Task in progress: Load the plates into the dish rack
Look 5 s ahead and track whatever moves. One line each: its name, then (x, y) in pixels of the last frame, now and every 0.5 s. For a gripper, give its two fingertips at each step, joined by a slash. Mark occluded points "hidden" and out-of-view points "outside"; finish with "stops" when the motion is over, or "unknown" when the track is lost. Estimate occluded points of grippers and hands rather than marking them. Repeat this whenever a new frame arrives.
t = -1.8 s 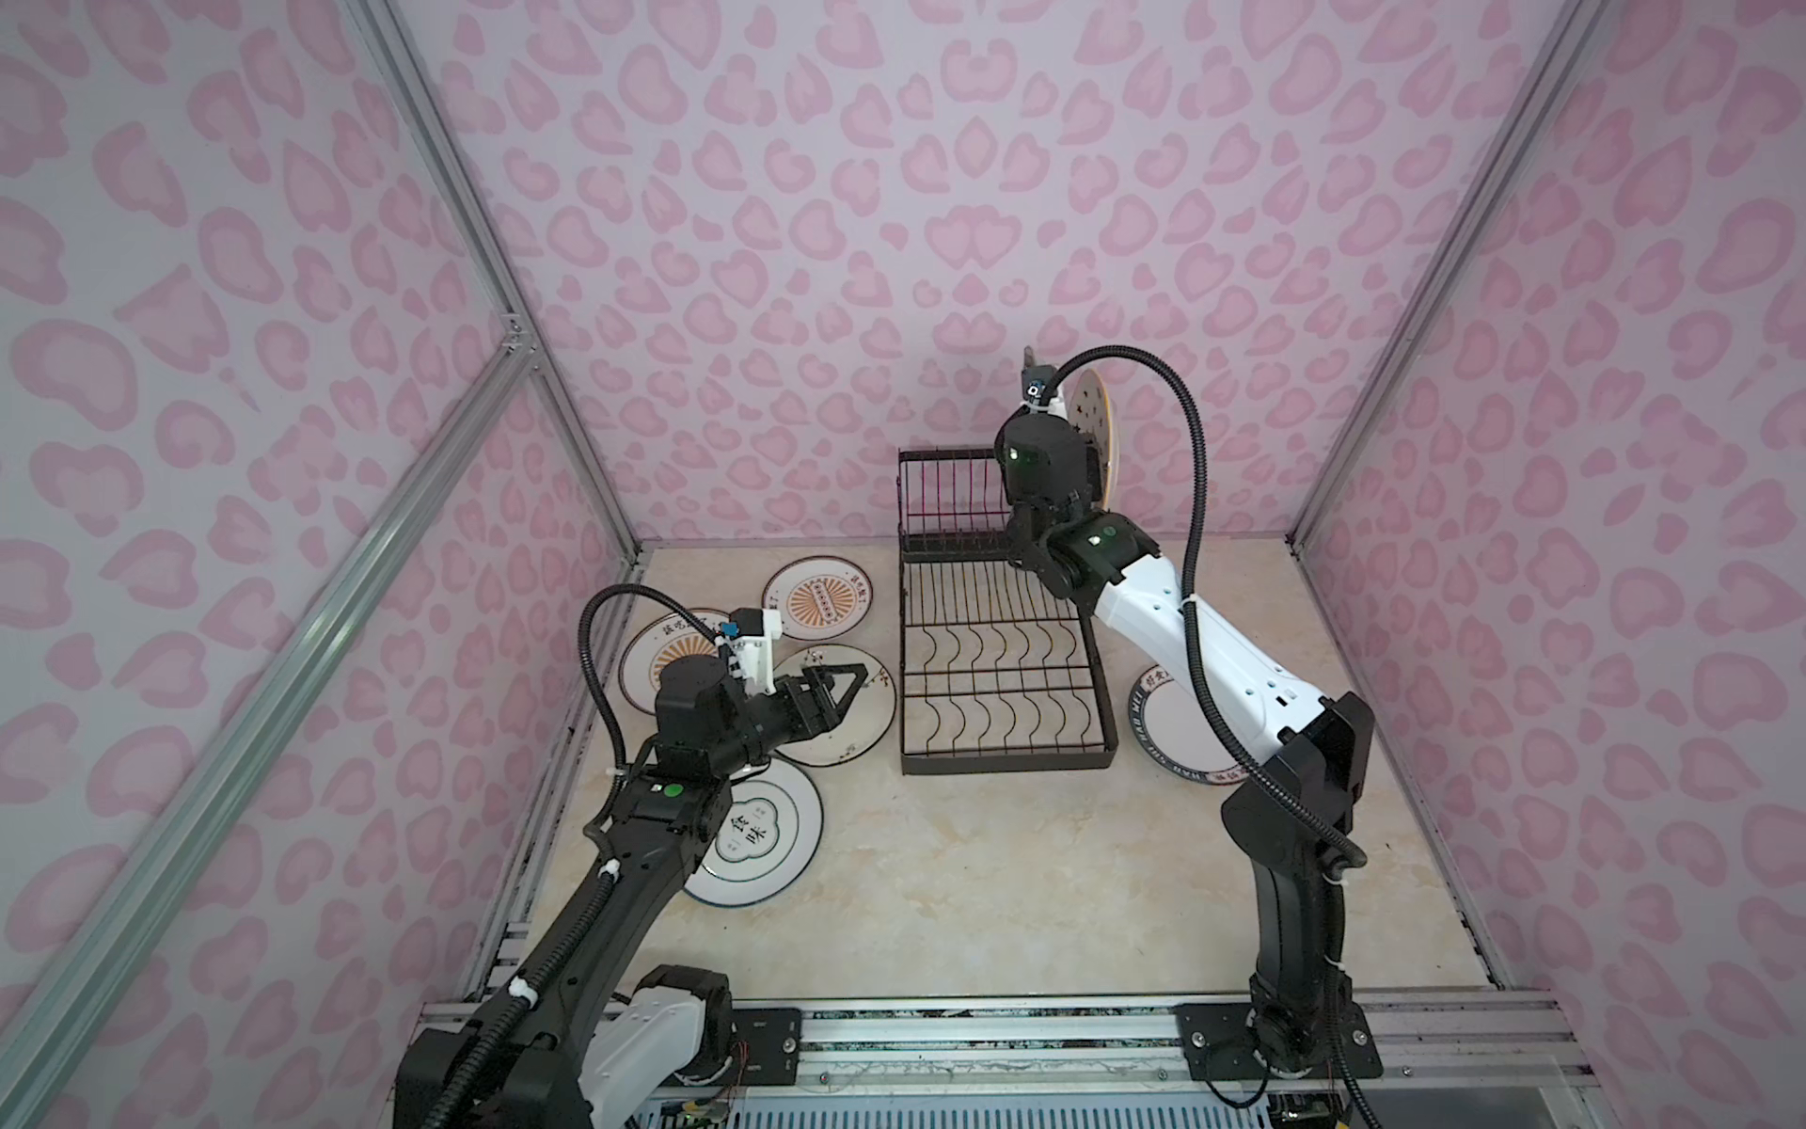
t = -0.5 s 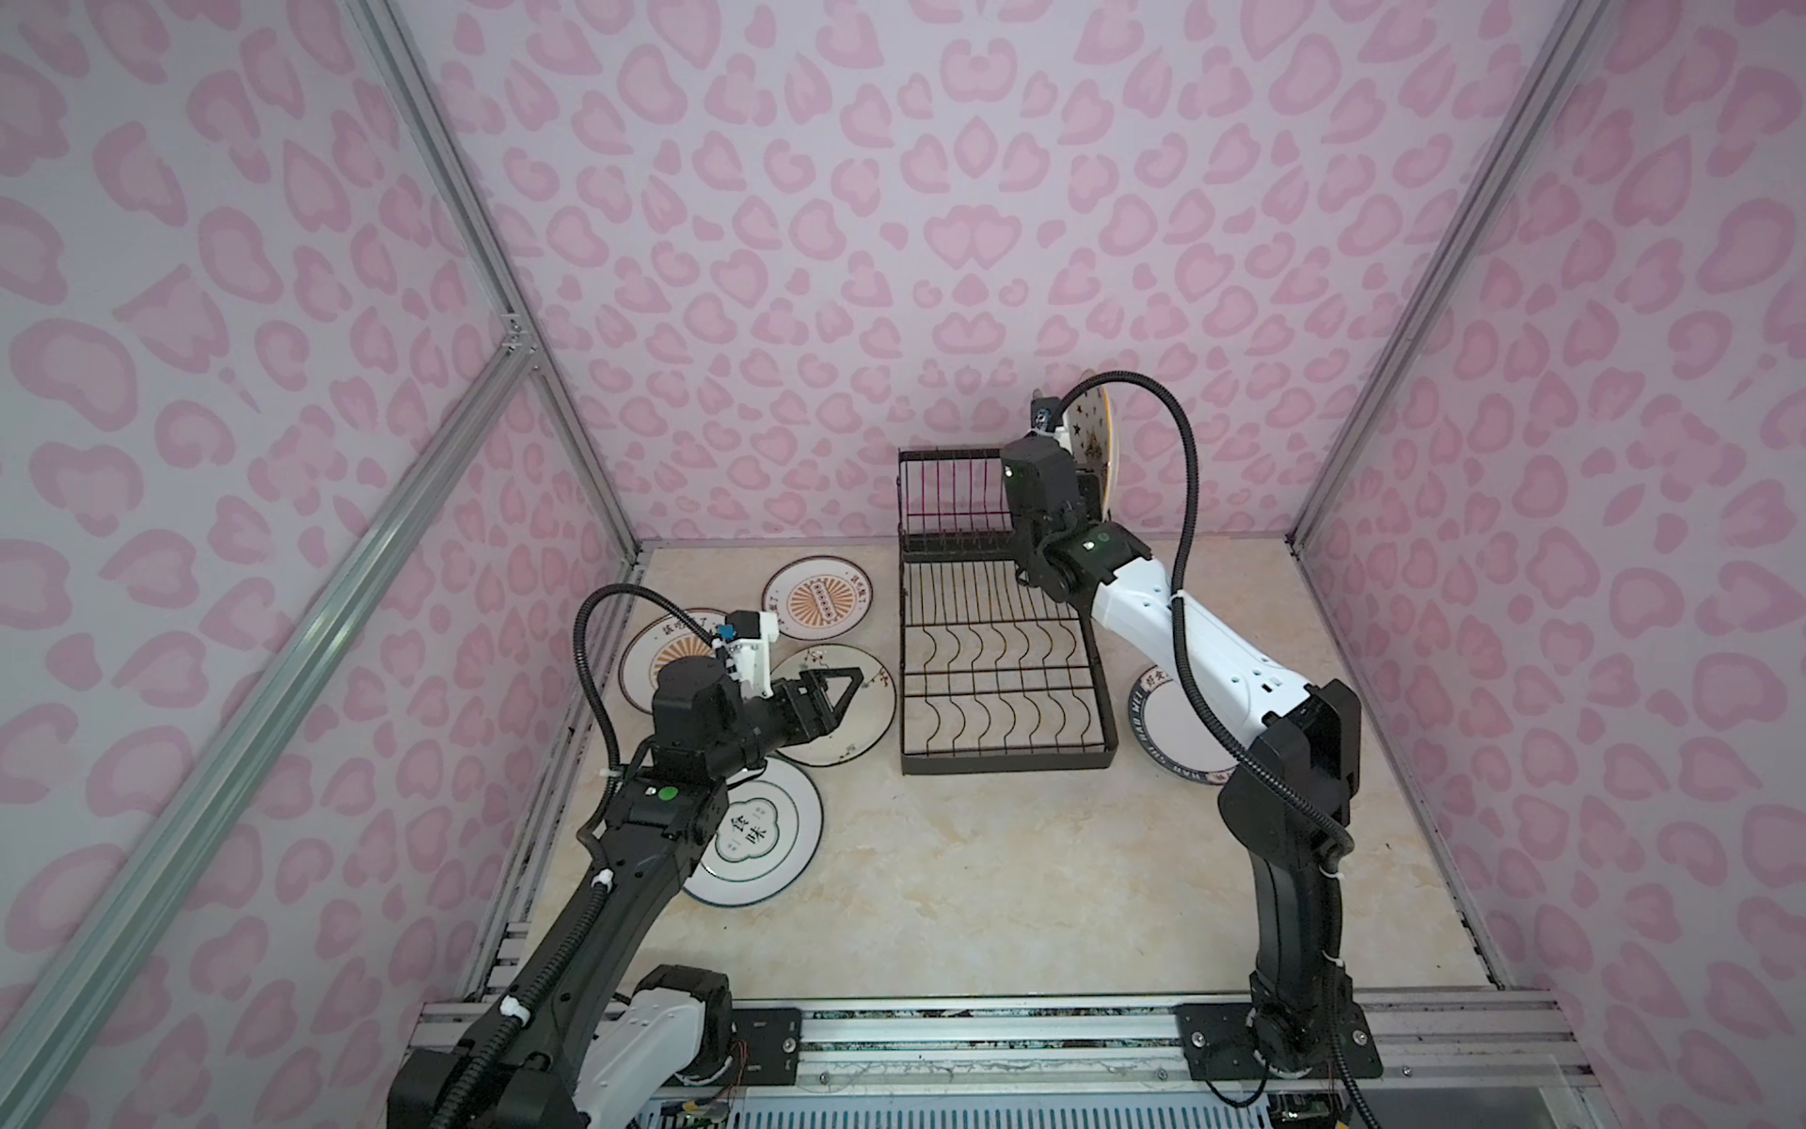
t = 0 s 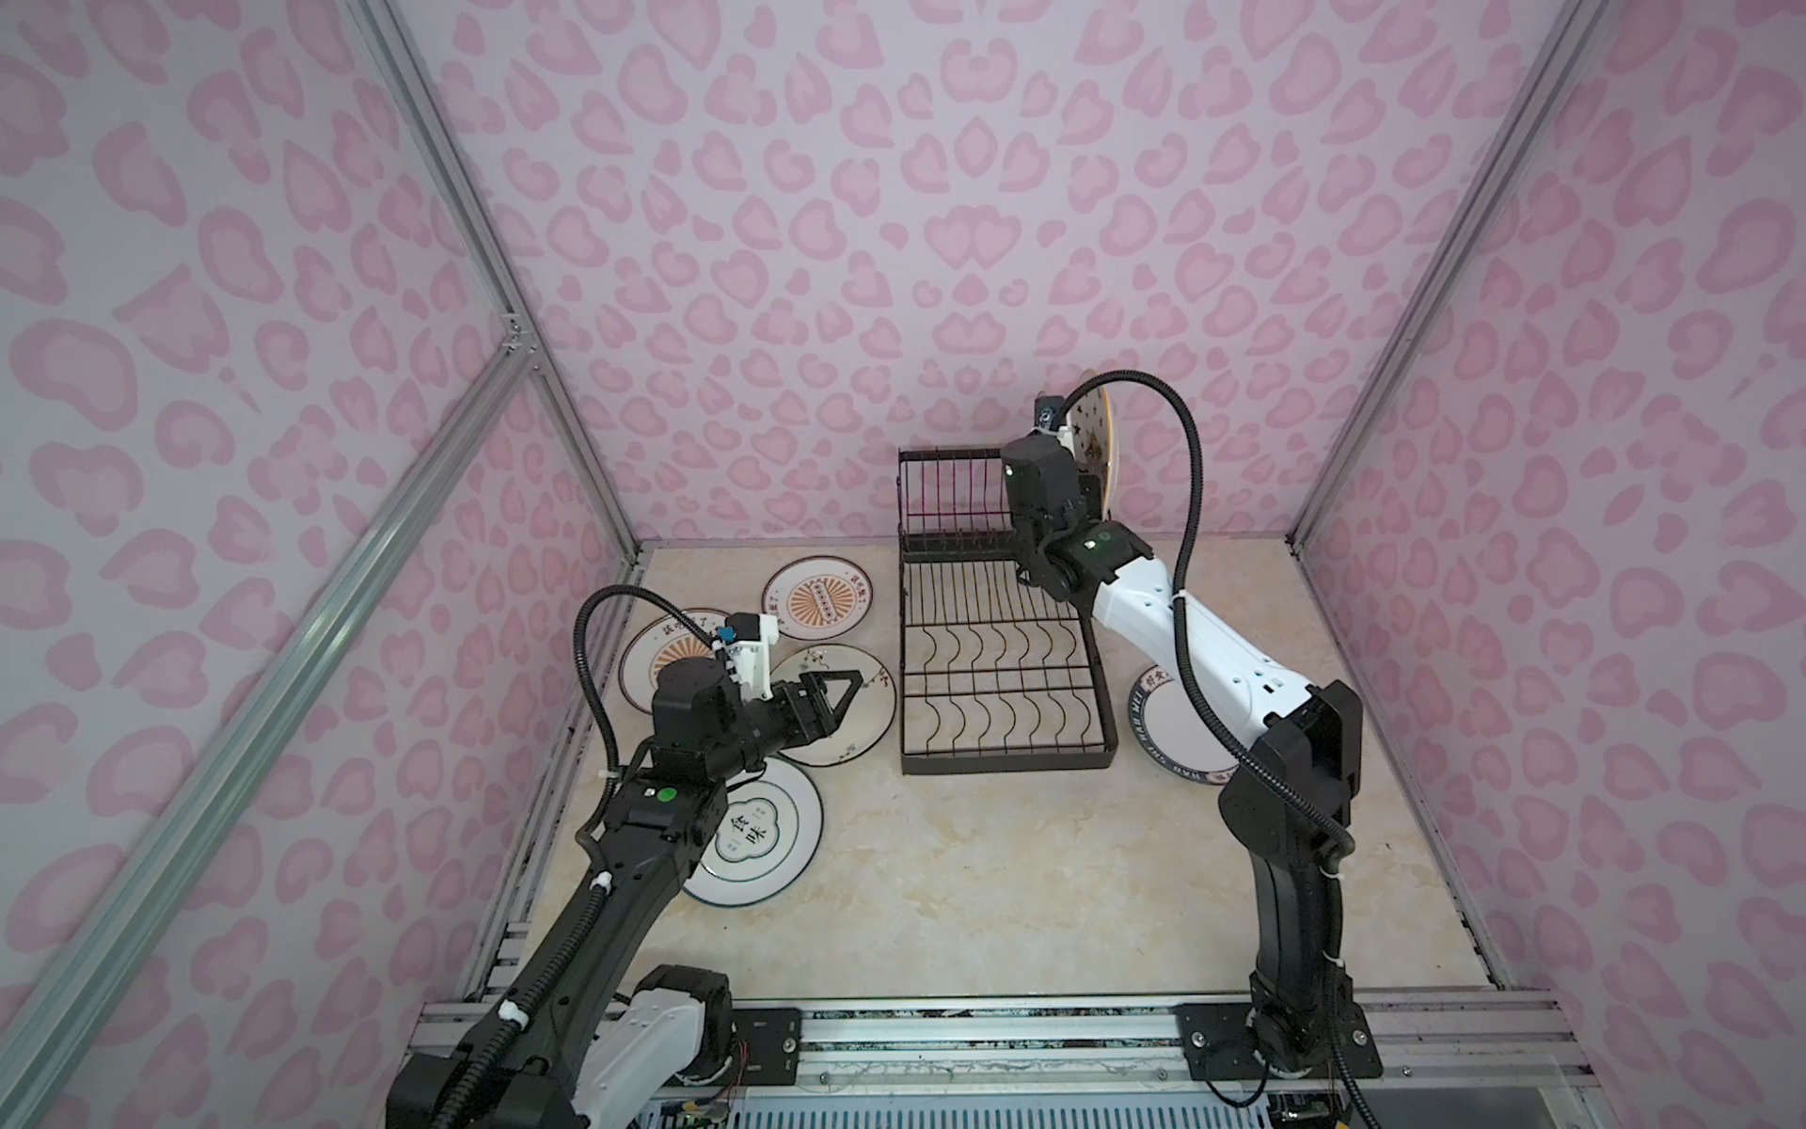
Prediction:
robot's left gripper: (826, 685)/(859, 677) (826, 684)/(858, 675) (826, 684)/(858, 675) (823, 702)/(857, 690) (846, 720)/(883, 708) (885, 728)/(923, 719) (904, 727)/(943, 720) (923, 736)/(959, 731) (939, 743)/(976, 738) (946, 738)/(983, 733) (940, 725)/(979, 721)
robot's right gripper: (1057, 466)/(1076, 466) (1063, 452)/(1090, 452) (1069, 445)/(1096, 445) (1091, 448)/(1119, 447) (1122, 569)/(1145, 567) (1118, 661)/(1140, 661) (1101, 669)/(1122, 670) (1099, 679)/(1120, 681) (1158, 678)/(1175, 684) (1226, 695)/(1241, 706) (1271, 725)/(1285, 740)

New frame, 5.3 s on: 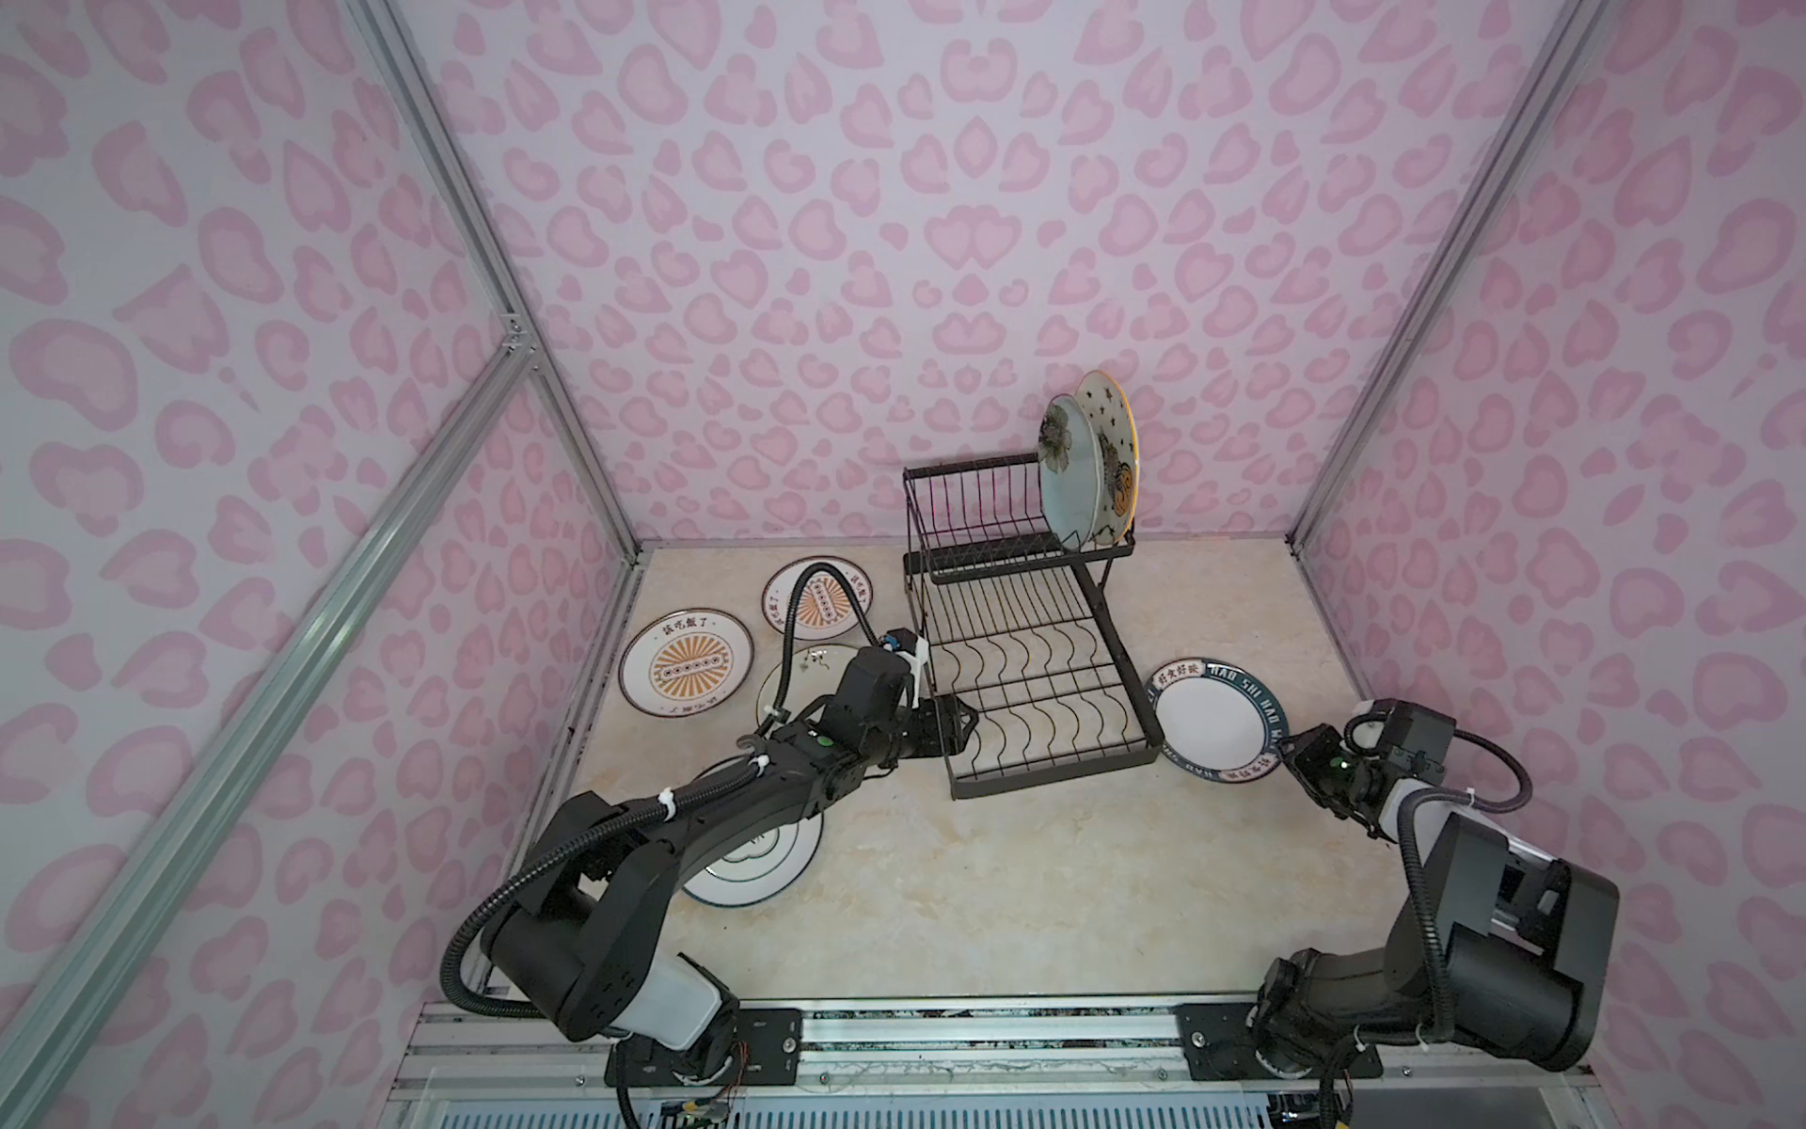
white plate with teal lettered rim: (1219, 720) (1219, 720) (1219, 720) (1217, 713) (1235, 704) (1209, 680) (1114, 672) (998, 691) (956, 692) (953, 685) (941, 677)
robot's left gripper: (938, 720)/(978, 717) (933, 718)/(974, 715) (932, 718)/(973, 715) (931, 722)/(971, 718) (931, 721)/(972, 718) (931, 712)/(972, 709) (903, 696)/(944, 692) (895, 700)/(933, 694) (893, 695)/(923, 691) (902, 686)/(907, 685) (892, 682)/(895, 681)
robot's right gripper: (1277, 744)/(1291, 761) (1270, 748)/(1280, 762) (1266, 751)/(1273, 762) (1266, 744)/(1268, 746) (1289, 738)/(1290, 739) (1319, 700)/(1320, 702) (1179, 670)/(1180, 670) (1052, 679)/(1053, 679) (1008, 674)/(1009, 674) (1007, 671)/(1008, 671) (993, 668)/(1005, 673)

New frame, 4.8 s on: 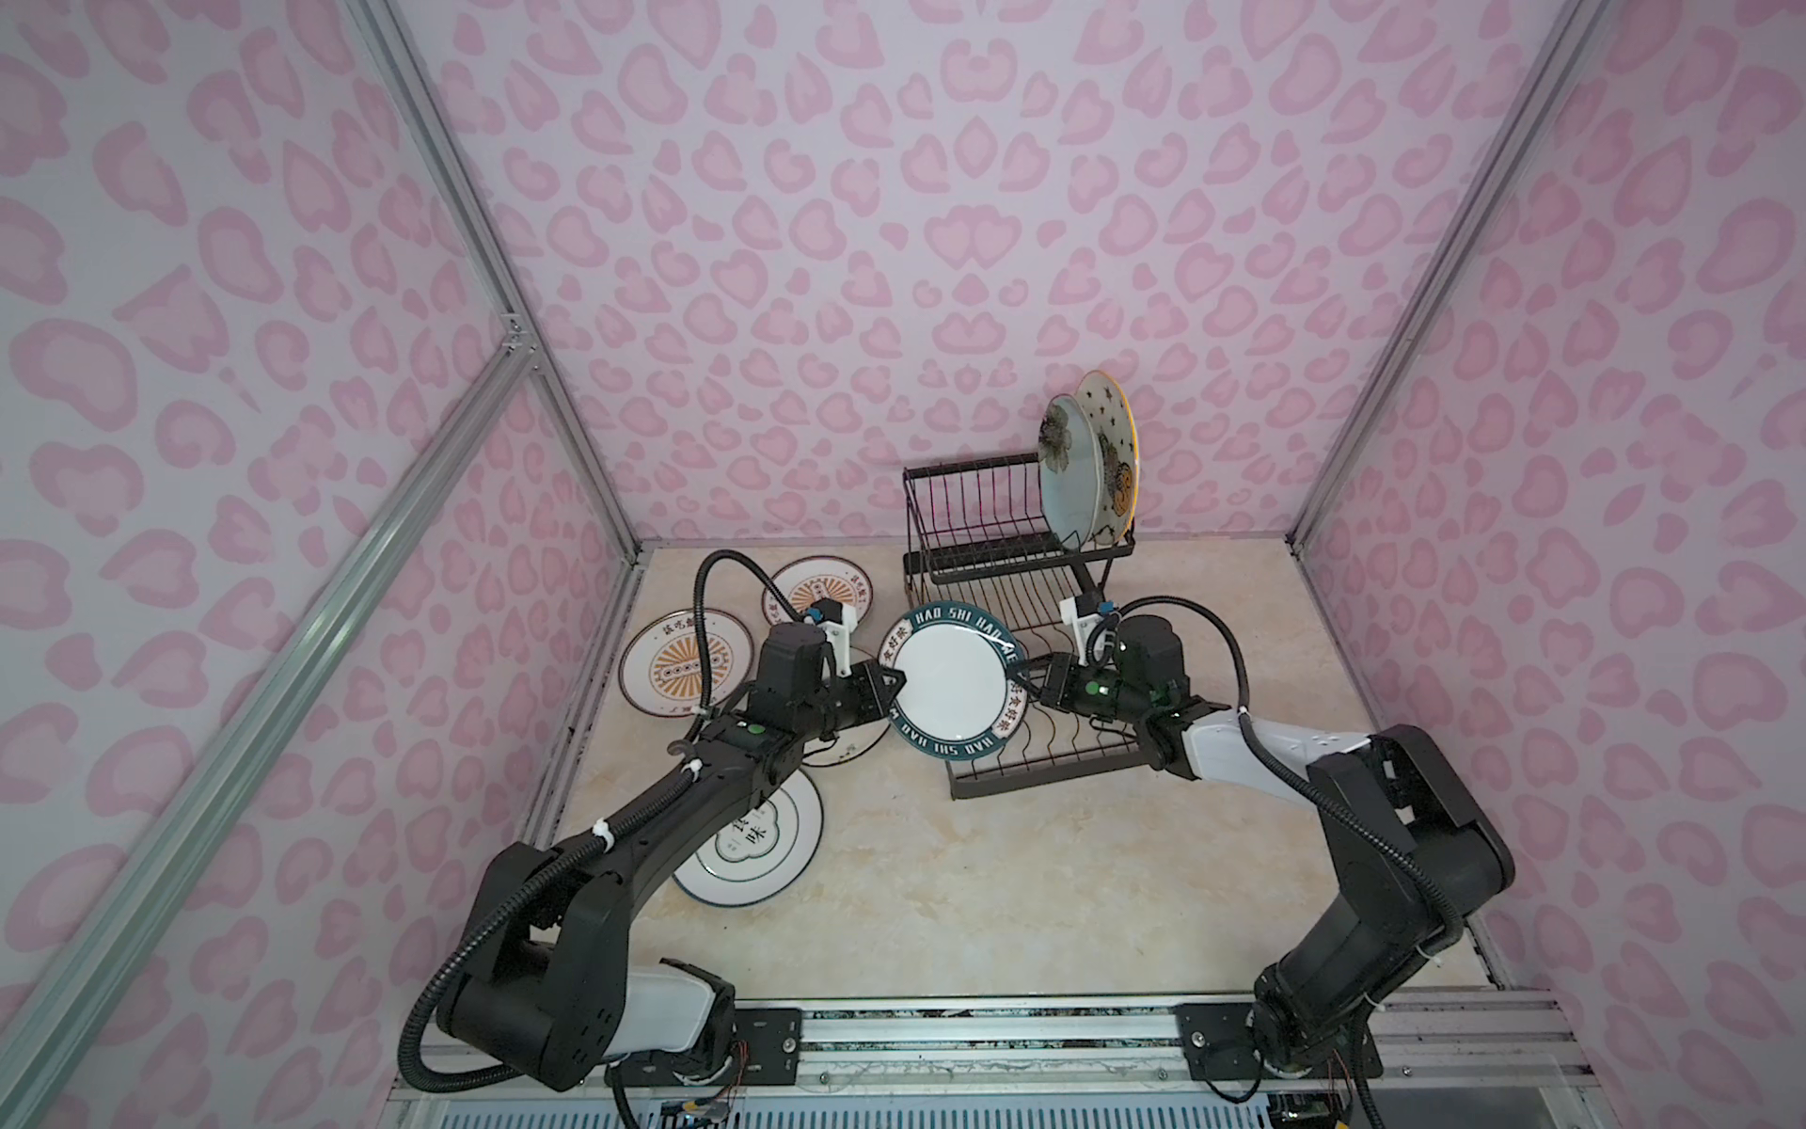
white plate with teal lettered rim: (954, 680) (923, 672) (892, 663) (880, 658) (876, 658) (871, 658) (889, 634) (932, 561) (985, 483) (1033, 433) (1047, 437)
robot's left gripper: (902, 680)/(906, 679) (857, 681)/(859, 679) (832, 685)/(834, 683) (832, 677)/(834, 676) (833, 668)/(835, 667) (826, 665)/(834, 661) (819, 673)/(848, 663) stops
robot's right gripper: (1006, 671)/(1009, 672) (969, 667)/(991, 677) (933, 665)/(949, 673) (917, 666)/(924, 668) (913, 662)/(916, 663) (911, 655)/(913, 655) (920, 654)/(922, 654) (967, 586)/(970, 585) (1026, 478)/(1030, 477) (1064, 446)/(1069, 446) (1074, 449)/(1079, 449)

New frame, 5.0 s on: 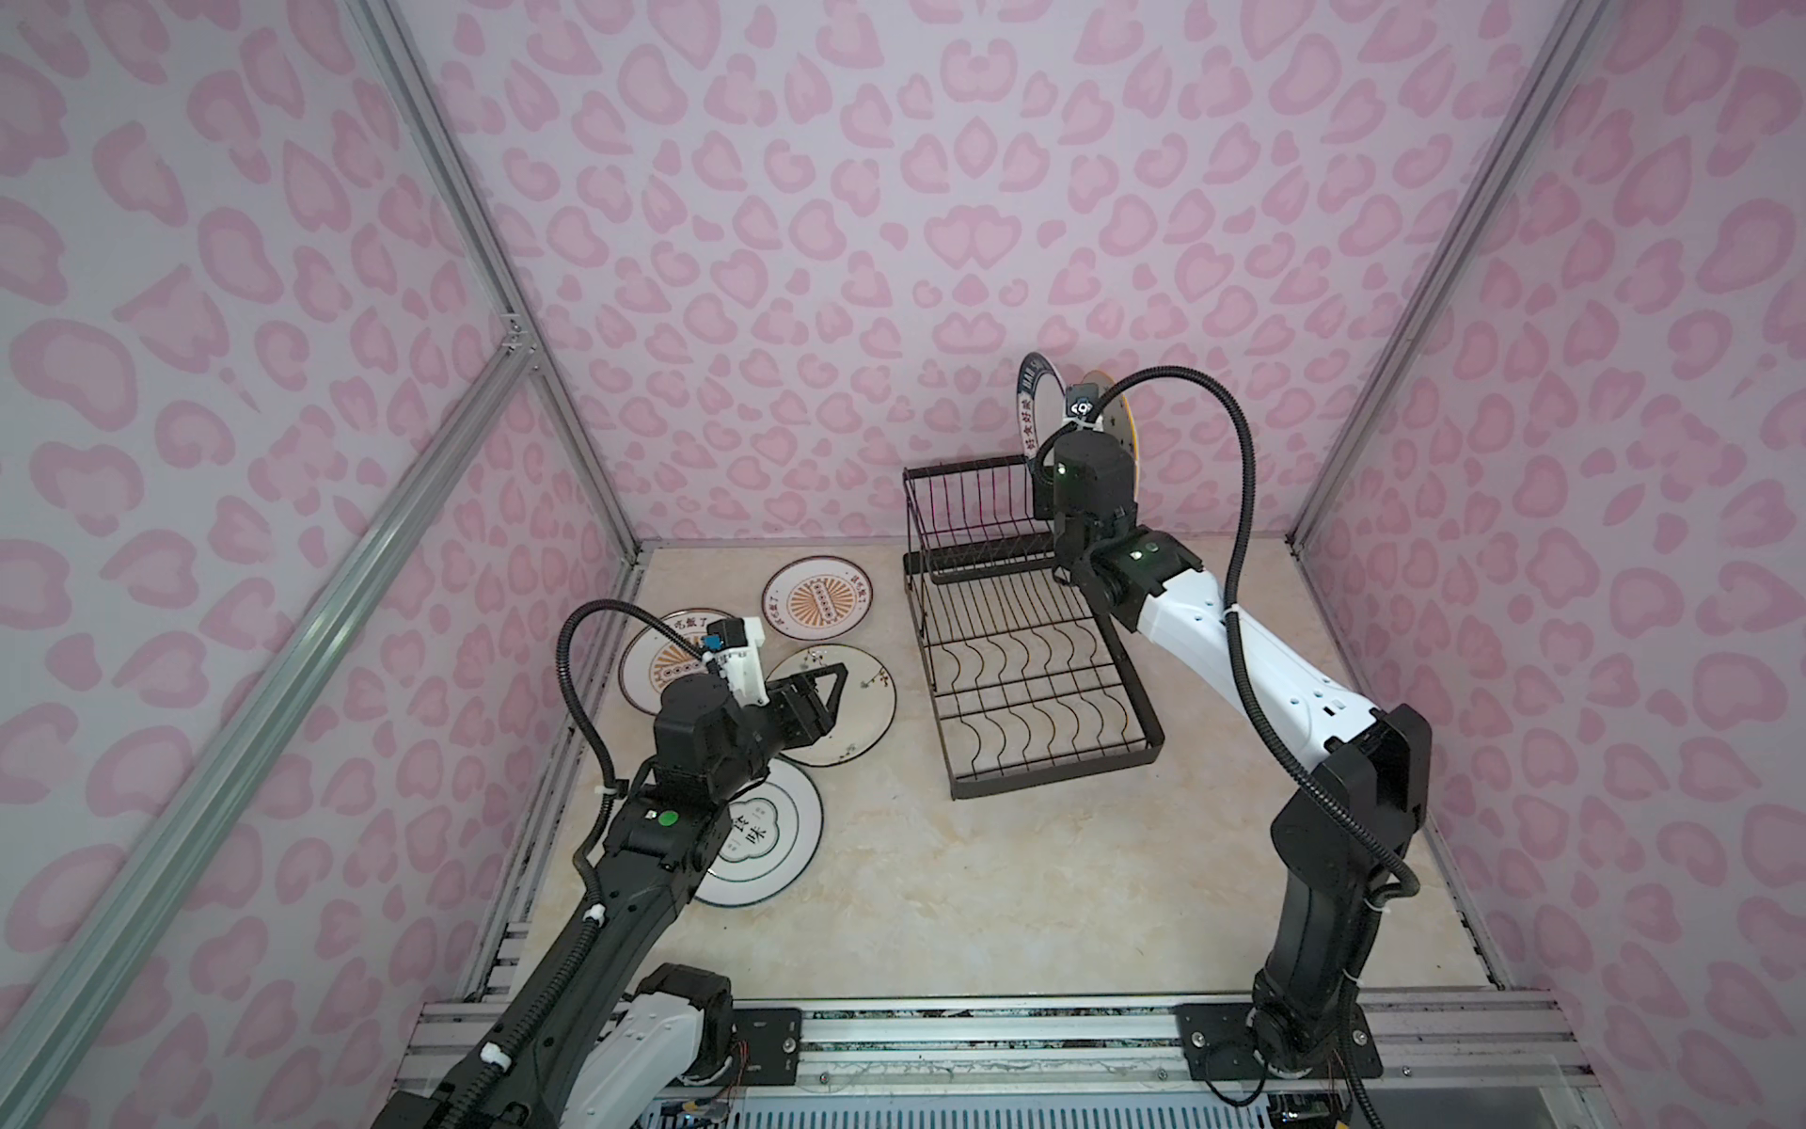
white plate with teal lettered rim: (1047, 437) (1044, 450) (1042, 461) (1045, 467) (1048, 472) stops
robot's left gripper: (810, 677)/(843, 668) (810, 678)/(843, 671) (809, 677)/(843, 669) (807, 676)/(842, 668) (806, 676)/(842, 669) (805, 679)/(842, 670) (804, 679)/(842, 668) (804, 683)/(842, 670) (782, 711)/(819, 689) (742, 736)/(775, 710) (737, 720)/(766, 697)
robot's right gripper: (1074, 449)/(1079, 449) (1070, 456)/(1075, 455) (1070, 465)/(1074, 465) (1067, 481)/(1071, 480) (1062, 483)/(1073, 483) (1063, 474)/(1086, 473) (1069, 450)/(1120, 450) (1114, 509)/(1172, 512) (1087, 559)/(1138, 559) (1063, 586)/(1110, 583) (1064, 590)/(1111, 586)

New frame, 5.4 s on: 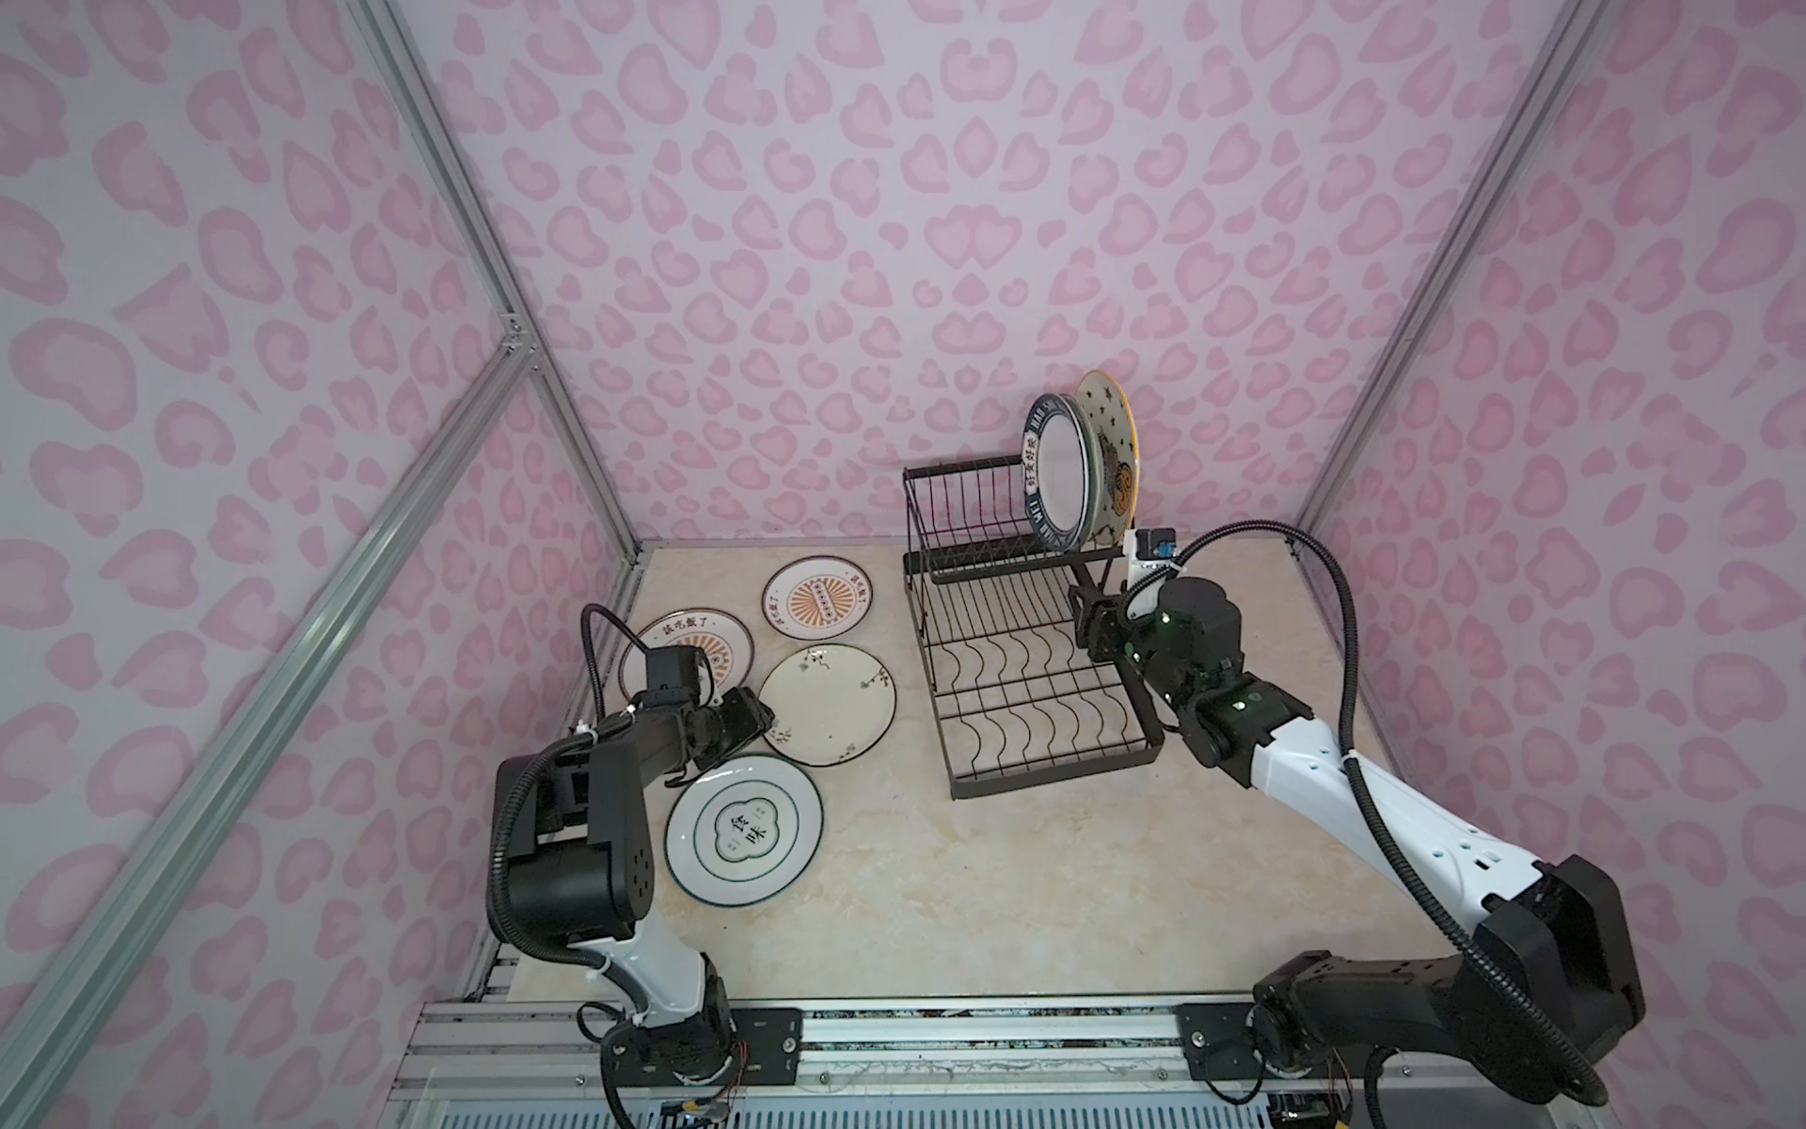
cream plate with floral sprigs: (827, 706) (827, 706) (838, 701) (848, 694) (844, 695) (835, 697) (832, 694) (832, 680) (838, 672) stops
robot's left gripper: (745, 735)/(773, 714) (762, 725)/(786, 708) (772, 723)/(785, 714) (784, 712)/(787, 710) (780, 699)/(782, 698) (774, 691)/(776, 690) (773, 698)/(775, 696) (768, 678)/(769, 677) (772, 671)/(773, 670) stops
robot's right gripper: (1071, 590)/(1119, 586) (1075, 590)/(1123, 587) (1083, 592)/(1131, 588) (1085, 592)/(1133, 589) (1085, 594)/(1133, 591) (1080, 598)/(1127, 594) (1072, 603)/(1117, 599) (1031, 624)/(1075, 619) (972, 653)/(1010, 655) (933, 660)/(967, 669) (907, 664)/(937, 674)

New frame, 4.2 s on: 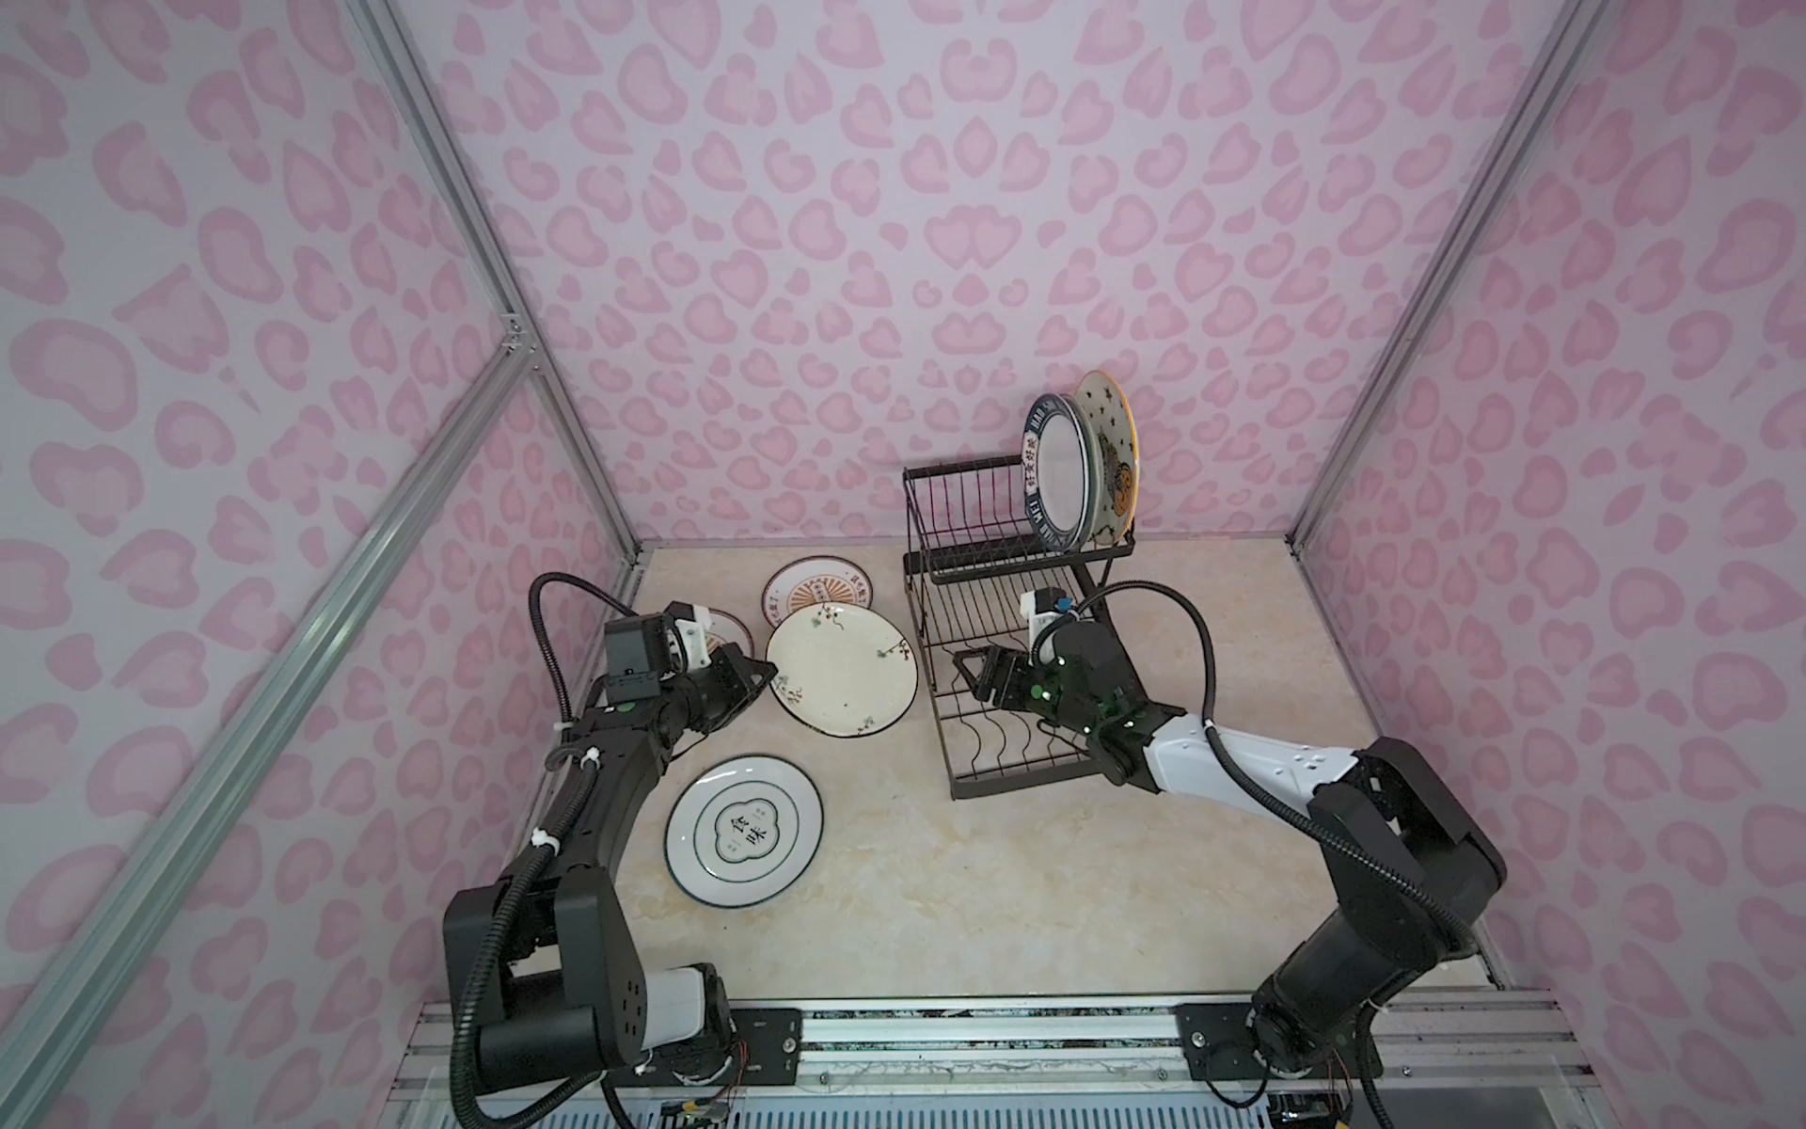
cream plate with floral sprigs: (841, 669) (846, 666) (852, 662) (856, 663) (858, 668) stops
robot's left gripper: (773, 670)/(775, 668) (776, 662)/(777, 661) (781, 660)/(782, 659) (786, 662)/(787, 661) (786, 664)/(787, 663) (782, 673)/(797, 658) (796, 675)/(814, 658) (779, 671)/(801, 655) (806, 679)/(826, 666) (816, 666)/(820, 664) (815, 661)/(819, 658)
robot's right gripper: (956, 658)/(992, 664) (916, 661)/(948, 670) (902, 662)/(929, 673) (892, 657)/(907, 664) (899, 651)/(902, 653) (902, 657)/(905, 658) (901, 671)/(903, 672) (919, 662)/(922, 663) stops

